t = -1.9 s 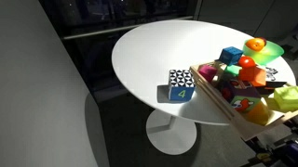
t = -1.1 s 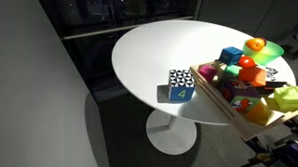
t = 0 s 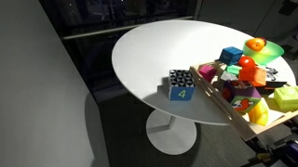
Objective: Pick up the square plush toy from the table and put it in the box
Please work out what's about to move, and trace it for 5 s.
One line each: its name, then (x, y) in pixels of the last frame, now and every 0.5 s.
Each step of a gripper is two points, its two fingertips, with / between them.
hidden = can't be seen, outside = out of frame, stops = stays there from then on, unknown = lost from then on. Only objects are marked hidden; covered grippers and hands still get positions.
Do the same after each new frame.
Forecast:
gripper: (283, 7)/(281, 16) (256, 16)/(261, 29) (236, 32)/(247, 47) (231, 36)/(243, 52) (230, 38)/(241, 53) (212, 43)/(221, 59) (204, 55)/(213, 72) (197, 64)/(205, 81) (191, 68)/(199, 86) (190, 71)/(197, 88) (190, 72)/(197, 90)

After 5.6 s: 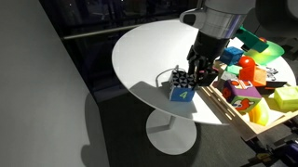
patterned plush cube with letter D and number 4: (183, 86) (173, 76) (163, 67) (154, 58) stops
gripper: (190, 77)/(195, 88) (192, 83)/(192, 84) (194, 83)/(195, 84) (193, 76)/(196, 83) (190, 59)/(194, 75) (186, 50)/(184, 64) (183, 46)/(177, 60) (181, 46)/(173, 60) (178, 48)/(169, 61) (174, 48)/(165, 60) (171, 48)/(162, 60)

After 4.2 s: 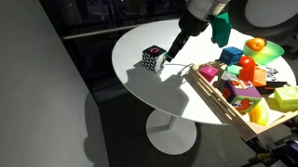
patterned plush cube with letter D and number 4: (154, 58) (154, 58) (154, 58) (153, 59) (151, 59) (149, 59) (149, 60) (149, 63) (156, 62) (166, 58) (180, 55)
gripper: (176, 48)/(167, 60) (173, 48)/(164, 59) (170, 49)/(161, 61) (169, 51)/(160, 62) (165, 56)/(161, 61) (164, 58)/(163, 59) (164, 58)/(163, 58) (164, 58)/(164, 59) (166, 52)/(166, 52) (173, 44)/(173, 44) (188, 40)/(187, 40)

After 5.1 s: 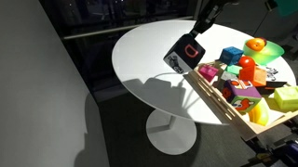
patterned plush cube with letter D and number 4: (184, 54) (209, 54) (233, 54) (255, 57) (267, 60) (271, 65) (275, 69) (275, 77) (275, 81) (275, 83) (278, 88)
gripper: (193, 38)/(192, 39) (217, 37)/(216, 37) (244, 37)/(244, 38) (267, 40)/(267, 41) (280, 45)/(280, 45) (287, 50)/(287, 50) (287, 57)/(288, 57) (288, 65)/(289, 66) (289, 66)/(293, 72) (289, 61)/outside (288, 59)/outside

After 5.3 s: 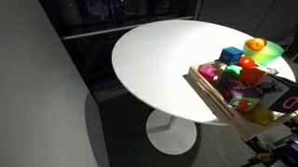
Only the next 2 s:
gripper: (287, 56)/(296, 63) (287, 48)/(293, 51) (292, 32)/(291, 33) outside outside

